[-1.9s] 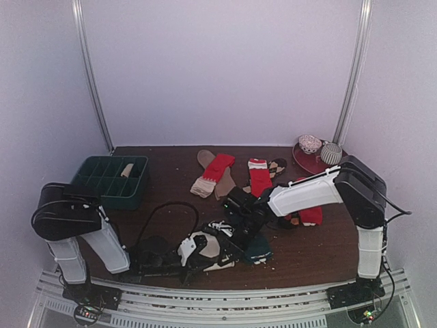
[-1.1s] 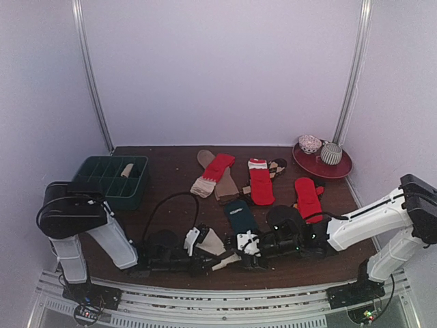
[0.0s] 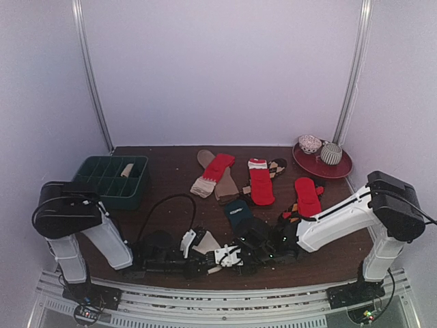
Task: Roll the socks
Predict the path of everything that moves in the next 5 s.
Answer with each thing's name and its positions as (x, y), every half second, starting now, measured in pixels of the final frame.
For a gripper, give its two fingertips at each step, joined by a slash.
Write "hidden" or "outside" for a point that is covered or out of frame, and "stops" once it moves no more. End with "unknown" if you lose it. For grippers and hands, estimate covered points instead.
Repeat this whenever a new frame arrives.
cream sock: (213, 251) (208, 253) (205, 254) (204, 255) (209, 253) (208, 250) (206, 249) (203, 248) (202, 249) (204, 253) (207, 255)
left gripper: (216, 260)/(215, 263) (196, 267)/(193, 272) (192, 275)/(186, 281) (198, 269)/(191, 276) (208, 263)/(205, 266) (207, 259)/(206, 262) (206, 258)/(205, 262) (199, 259)/(198, 263) (197, 262)/(193, 267) (200, 265)/(192, 272) (206, 262)/(201, 266)
right gripper: (218, 258)/(223, 271) (212, 265)/(216, 270) (208, 269)/(212, 270) (208, 269)/(211, 271) (216, 267)/(221, 269) (221, 259)/(225, 268) (213, 257)/(217, 268) (207, 257)/(211, 263) (206, 259)/(209, 262) (208, 263)/(211, 265) (211, 264)/(214, 266)

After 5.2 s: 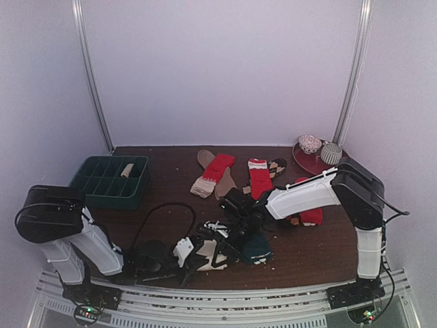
cream sock: (210, 255) (213, 252) (212, 252) (207, 253) (196, 253) (195, 254) (198, 254) (202, 255) (206, 255) (205, 256) (198, 255)
left gripper: (209, 259)/(208, 262) (217, 255)/(216, 258) (213, 256)/(213, 259) (208, 257)/(208, 260) (193, 264)/(191, 268) (190, 267)/(186, 272) (197, 262)/(195, 266) (203, 260)/(202, 263) (207, 260)/(206, 262) (207, 260)/(206, 263) (198, 257)/(197, 260)
right gripper: (213, 264)/(216, 266) (224, 255)/(229, 261) (224, 250)/(223, 261) (214, 254)/(218, 263) (202, 259)/(205, 261) (199, 259)/(202, 261) (202, 260)/(205, 262) (212, 256)/(214, 262) (220, 253)/(221, 263) (214, 252)/(215, 262) (204, 254)/(206, 259)

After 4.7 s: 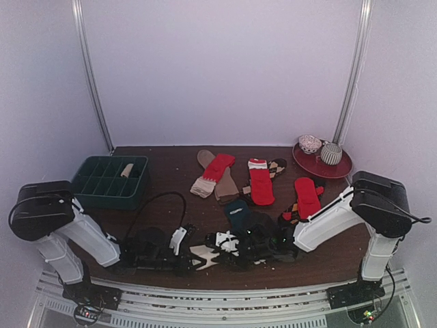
cream sock: (204, 256) (194, 254) (195, 254) (197, 254) (201, 253) (206, 255) (204, 252) (202, 255) (202, 258) (205, 259) (210, 258)
left gripper: (206, 260)/(206, 263) (194, 255)/(193, 258) (192, 261)/(186, 267) (194, 262)/(188, 268) (199, 259)/(198, 262) (205, 260)/(203, 263) (203, 259)/(202, 262) (195, 257)/(193, 261) (195, 260)/(191, 266) (203, 262)/(200, 266) (209, 255)/(208, 258)
right gripper: (211, 252)/(212, 260) (199, 256)/(202, 258) (200, 256)/(203, 258) (202, 255)/(205, 257) (209, 253)/(212, 258) (217, 249)/(221, 260) (210, 252)/(213, 257) (206, 255)/(209, 258) (205, 258)/(209, 260) (207, 259)/(210, 261) (213, 258)/(216, 261)

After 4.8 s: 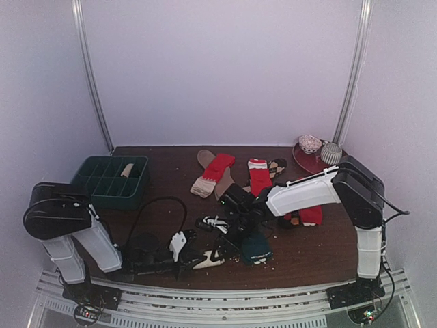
cream sock: (208, 259) (214, 257) (219, 256) (216, 255) (209, 251) (206, 251) stops
left gripper: (207, 256)/(206, 259) (214, 254)/(212, 256) (220, 251)/(218, 254) (217, 254)/(215, 257) (203, 258)/(201, 262) (190, 259)/(186, 264) (200, 263)/(193, 270) (205, 259)/(199, 267) (206, 258)/(201, 263) (205, 257)/(202, 261) (205, 256)/(203, 260)
right gripper: (211, 259)/(214, 261) (218, 254)/(220, 260) (223, 250)/(225, 259) (219, 251)/(221, 260) (215, 251)/(215, 257) (210, 254)/(212, 257) stops

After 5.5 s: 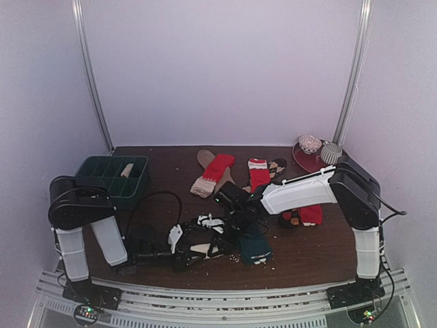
cream sock: (206, 251) (206, 251) (206, 251) (206, 251) (206, 251) (206, 251) (206, 251) (207, 251) (207, 250) (207, 246) (188, 217)
left gripper: (206, 254)/(204, 258) (206, 257)/(203, 261) (190, 246)/(184, 254) (186, 249)/(178, 259) (190, 260)/(181, 272) (197, 258)/(188, 270) (204, 255)/(196, 266) (209, 251)/(202, 262) (212, 248)/(207, 258) (211, 243)/(207, 253) (189, 216)/(189, 223)
right gripper: (208, 255)/(211, 257) (208, 255)/(211, 257) (208, 254)/(211, 256) (208, 254)/(211, 256) (208, 254)/(211, 256) (208, 254)/(211, 256) (208, 254)/(211, 256) (208, 254)/(211, 256) (210, 252)/(216, 254) (219, 251)/(229, 254) (234, 239)/(242, 243)

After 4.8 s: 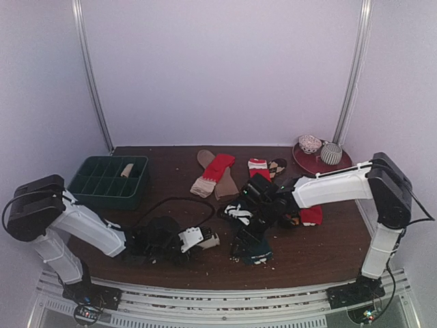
cream sock: (206, 242) (160, 177) (130, 161) (132, 174) hidden hidden hidden hidden (133, 189) (135, 188) (136, 187)
left gripper: (208, 239)/(205, 248) (158, 177)/(162, 183) (127, 165)/(133, 166) (131, 178)/(135, 180) (131, 185)/(136, 187) (129, 190)/(133, 191) (127, 192)/(132, 193) (129, 189)/(134, 190) (131, 188)/(136, 188) (133, 187)/(138, 187) (132, 166)/(136, 172)
right gripper: (231, 255)/(238, 257) (238, 212)/(248, 220) (243, 198)/(252, 207) (246, 200)/(253, 208) stops

